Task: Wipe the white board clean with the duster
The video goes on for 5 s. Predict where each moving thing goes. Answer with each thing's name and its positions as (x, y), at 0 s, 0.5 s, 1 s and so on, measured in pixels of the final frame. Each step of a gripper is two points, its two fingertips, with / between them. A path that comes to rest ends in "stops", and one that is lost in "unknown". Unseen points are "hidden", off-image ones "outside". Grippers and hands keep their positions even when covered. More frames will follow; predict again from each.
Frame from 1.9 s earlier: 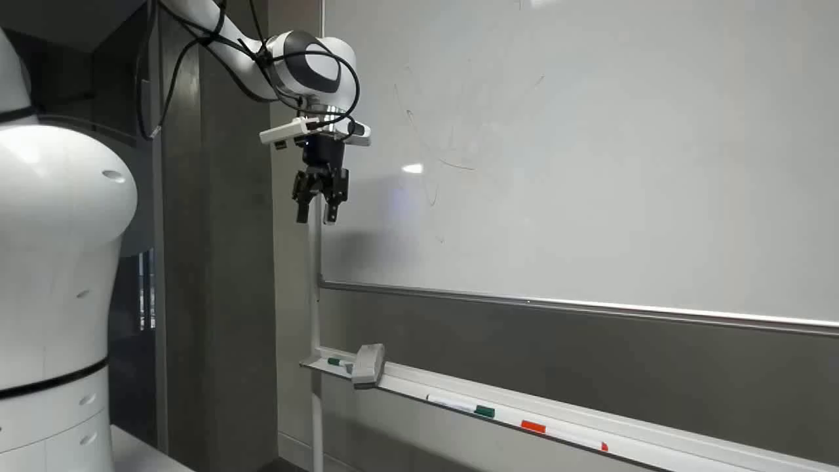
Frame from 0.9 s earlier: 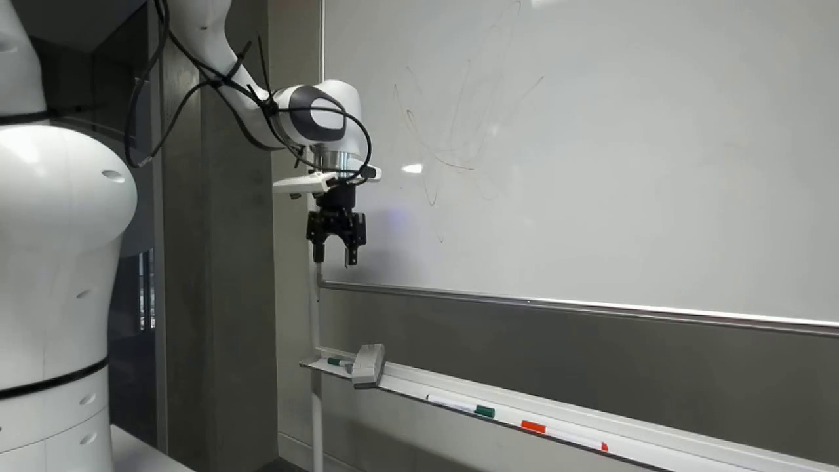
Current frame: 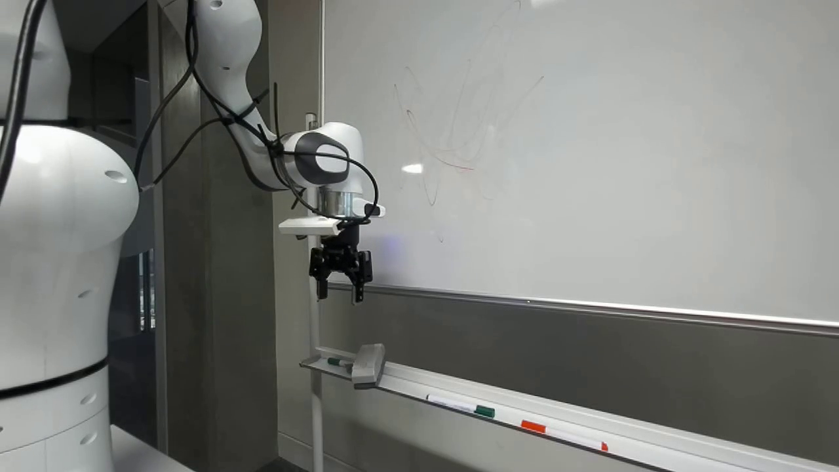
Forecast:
gripper: (357, 305)/(325, 299) (360, 306)/(327, 302) (379, 331)/(341, 333) (382, 341)/(347, 346) (371, 342)/(339, 347) (388, 359)/(357, 367) (395, 364)/(363, 374) (391, 364)/(359, 372) (381, 363)/(348, 370) (375, 373)/(351, 377) (371, 383)/(349, 385)

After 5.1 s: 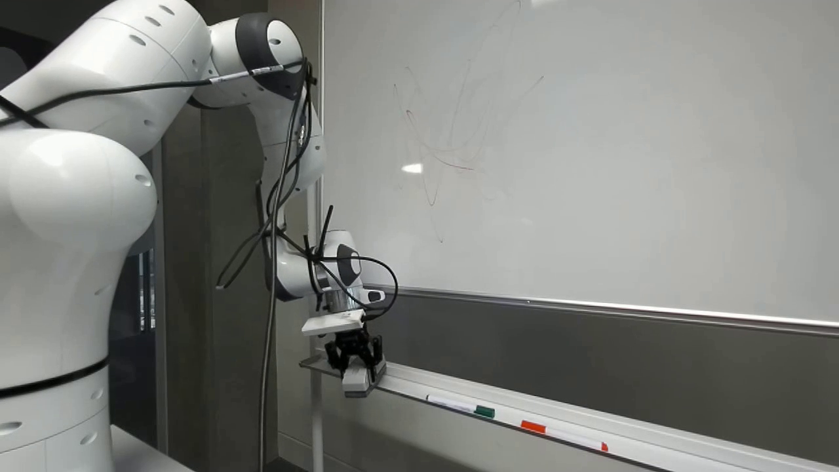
grey whiteboard duster: (363, 374) (370, 351) (379, 311) (383, 292) (394, 259) (391, 230) (377, 193) (369, 169) (366, 158) stops
gripper: (372, 384)/(350, 385) (379, 364)/(357, 364) (386, 320)/(365, 322) (386, 302)/(367, 304) (398, 269)/(381, 271) (396, 245)/(379, 248) (383, 201)/(368, 208) (379, 180)/(366, 188) (377, 167)/(364, 177) stops

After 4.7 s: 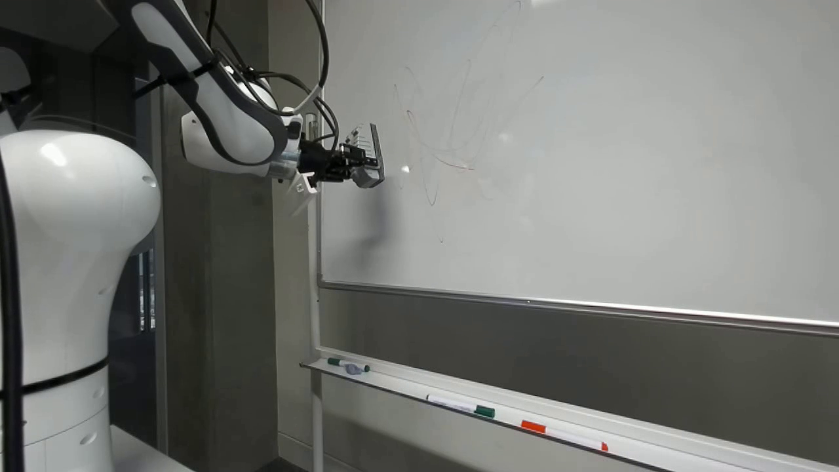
grey whiteboard duster: (366, 156) (366, 156) (366, 156) (366, 156) (366, 157) (372, 151) (390, 141) (400, 135) (404, 133) (419, 126) (441, 112)
gripper: (377, 167)/(364, 177) (377, 167)/(364, 177) (377, 167)/(364, 177) (377, 167)/(364, 177) (377, 167)/(364, 177) (382, 164)/(369, 174) (404, 153)/(390, 160) (413, 147)/(399, 153) (415, 147)/(400, 152) (423, 143)/(407, 149) (464, 127)/(447, 135)

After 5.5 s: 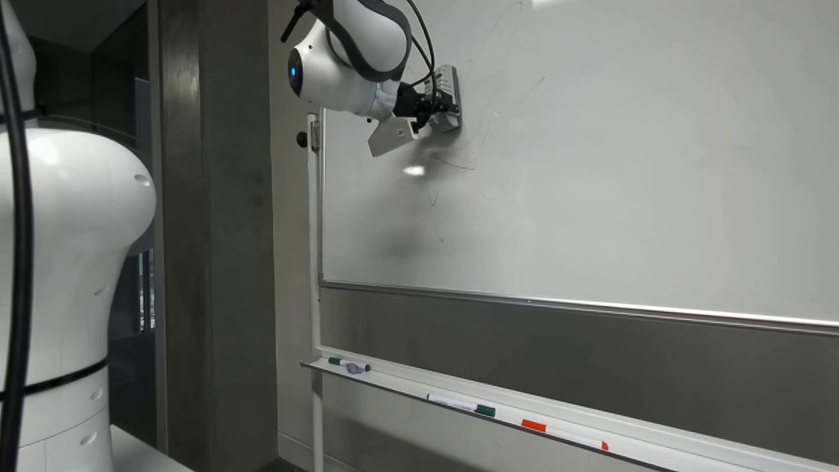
grey whiteboard duster: (443, 100) (407, 105) (381, 108) (417, 97) (425, 94) (433, 91) (433, 91) (387, 103) (380, 103) (395, 90) (452, 54)
gripper: (456, 115)/(438, 123) (403, 117)/(385, 123) (389, 123)/(370, 129) (436, 108)/(416, 116) (504, 80)/(481, 93) (475, 93)/(454, 104) (443, 103)/(423, 112) (398, 115)/(379, 122) (381, 122)/(362, 129) (403, 102)/(384, 111) (460, 68)/(439, 81)

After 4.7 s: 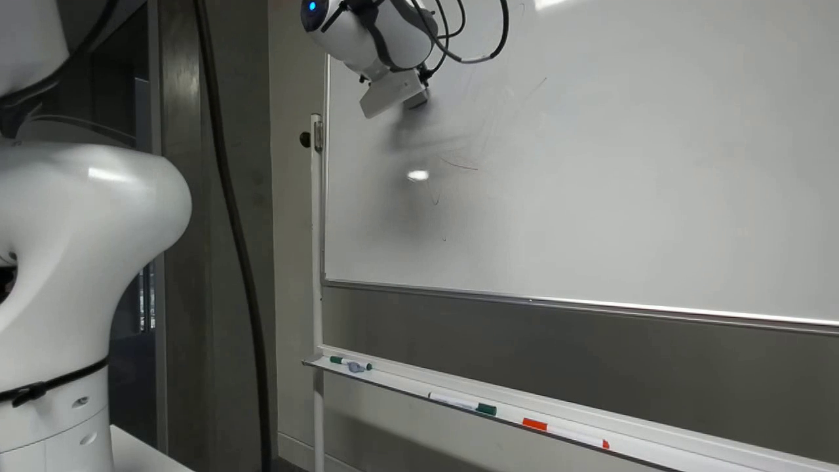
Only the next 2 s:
grey whiteboard duster: (413, 79) (487, 33) (548, 6) (514, 30) (492, 49)
gripper: (425, 89)/(405, 100) (503, 39)/(480, 56) outside/(550, 14) (524, 39)/(502, 57) (504, 70)/(481, 82)

